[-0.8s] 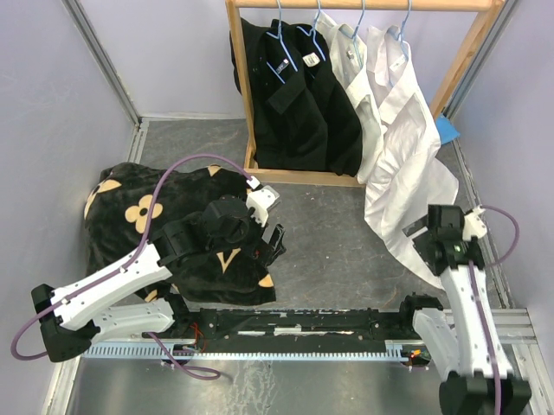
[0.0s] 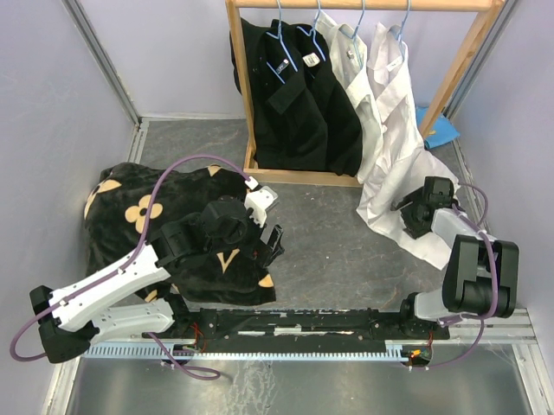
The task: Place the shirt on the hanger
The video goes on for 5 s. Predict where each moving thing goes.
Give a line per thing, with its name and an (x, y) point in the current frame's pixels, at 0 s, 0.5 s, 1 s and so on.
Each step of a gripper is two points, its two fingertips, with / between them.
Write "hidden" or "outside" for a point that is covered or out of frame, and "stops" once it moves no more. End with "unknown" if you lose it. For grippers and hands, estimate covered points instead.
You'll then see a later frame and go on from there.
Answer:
white shirt: (403, 164) (396, 143) (391, 116) (389, 102) (390, 109) stops
light blue wire hanger: (399, 39) (399, 39) (397, 32) (398, 26) stops
robot's left gripper: (260, 228)/(283, 249) (254, 226)/(277, 247) (251, 226)/(275, 247) (249, 226)/(273, 247) (249, 228)/(273, 249) (250, 229)/(274, 250) (250, 229)/(274, 250) (251, 230)/(274, 250) (252, 230)/(275, 250) (247, 226)/(272, 246) (245, 226)/(272, 242)
robot's right gripper: (393, 210)/(405, 229) (382, 189)/(382, 189) (373, 116)/(373, 116) (361, 130)/(361, 130) (365, 148)/(375, 154) (393, 167)/(412, 181) (409, 157)/(424, 172) (408, 154)/(414, 160) (395, 147)/(395, 147) (394, 149)/(405, 158) (421, 174)/(442, 193)

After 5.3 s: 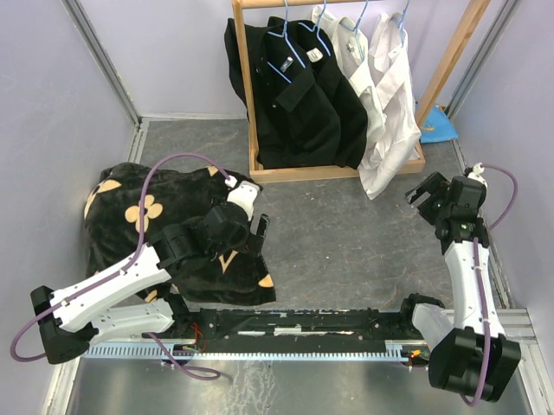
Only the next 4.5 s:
robot's left gripper: (233, 223)/(263, 236) (212, 224)/(244, 231) (197, 222)/(229, 228) (201, 224)/(232, 231) (205, 225)/(235, 233) (208, 225)/(238, 234) (211, 226)/(241, 236) (211, 226)/(241, 236) (209, 225)/(239, 235) (198, 221)/(230, 228)
robot's right gripper: (409, 194)/(430, 214) (372, 219)/(401, 225) (396, 231)/(432, 226) (399, 128)/(437, 129) (403, 94)/(433, 95) (410, 93)/(411, 92) (402, 99)/(422, 90) (415, 91)/(445, 85) (413, 178)/(454, 171) (398, 246)/(433, 231)

